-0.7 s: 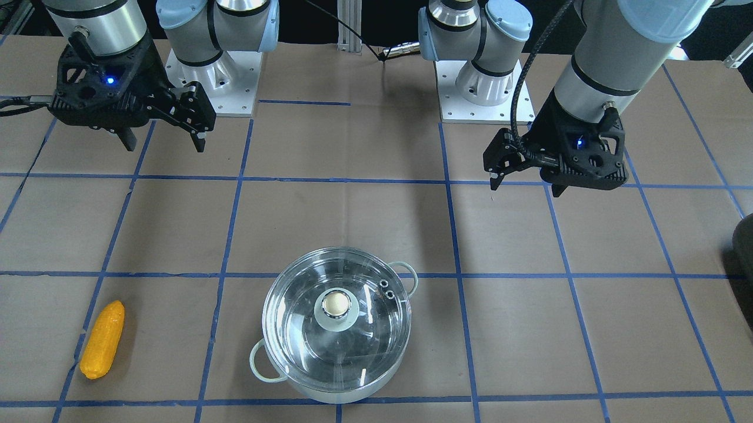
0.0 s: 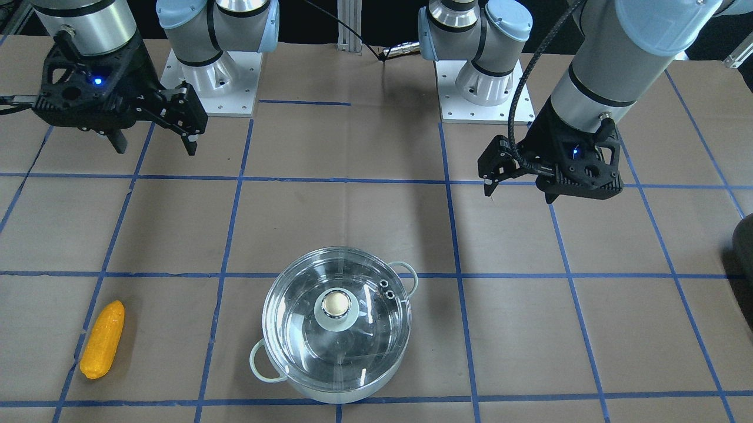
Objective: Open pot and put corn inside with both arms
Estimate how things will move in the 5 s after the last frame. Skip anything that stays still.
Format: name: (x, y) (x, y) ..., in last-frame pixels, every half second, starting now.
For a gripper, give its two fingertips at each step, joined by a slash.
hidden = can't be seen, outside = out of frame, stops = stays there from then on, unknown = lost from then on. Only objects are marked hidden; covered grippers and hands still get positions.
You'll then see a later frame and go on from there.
glass pot lid: (337, 316) (337, 316) (337, 316) (337, 316) (337, 316) (360, 312) (433, 299) (505, 286) (518, 297) (529, 309) (532, 314)
yellow corn cob: (102, 340) (102, 340) (102, 340) (101, 339) (98, 339) (114, 331) (171, 309) (229, 287) (275, 300) (321, 314) (338, 320)
robot's left gripper: (542, 198)/(487, 192) (462, 223)/(406, 220) (388, 276)/(332, 276) (372, 299)/(317, 301) (369, 307)/(315, 309) (358, 308)/(323, 309) (375, 284)/(343, 283) (525, 275)/(493, 270) (576, 285)/(549, 279) (552, 304)/(529, 299) (561, 308)/(520, 301)
robot's right gripper: (190, 154)/(126, 152) (107, 207)/(39, 205) (86, 288)/(29, 288) (121, 332)/(76, 333) (123, 339)/(94, 339) (101, 328)/(81, 329) (85, 275)/(61, 275) (245, 275)/(221, 275) (346, 308)/(324, 308) (352, 319)/(332, 319) (356, 311)/(317, 311)

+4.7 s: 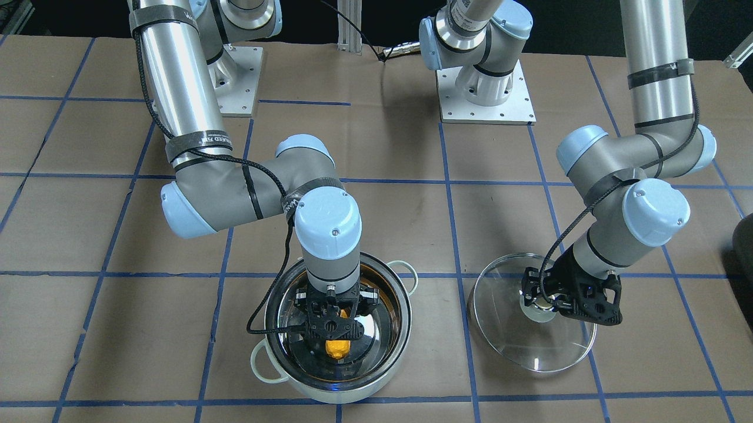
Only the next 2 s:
robot's left gripper: (552, 306)/(526, 301) (567, 306)/(521, 298) (598, 253)/(544, 244) (561, 203)/(504, 194) (547, 194)/(492, 187)
robot's right gripper: (351, 318)/(330, 318) (352, 297)/(302, 297) (273, 215)/(215, 211) (219, 152)/(165, 147) (213, 145)/(158, 143)

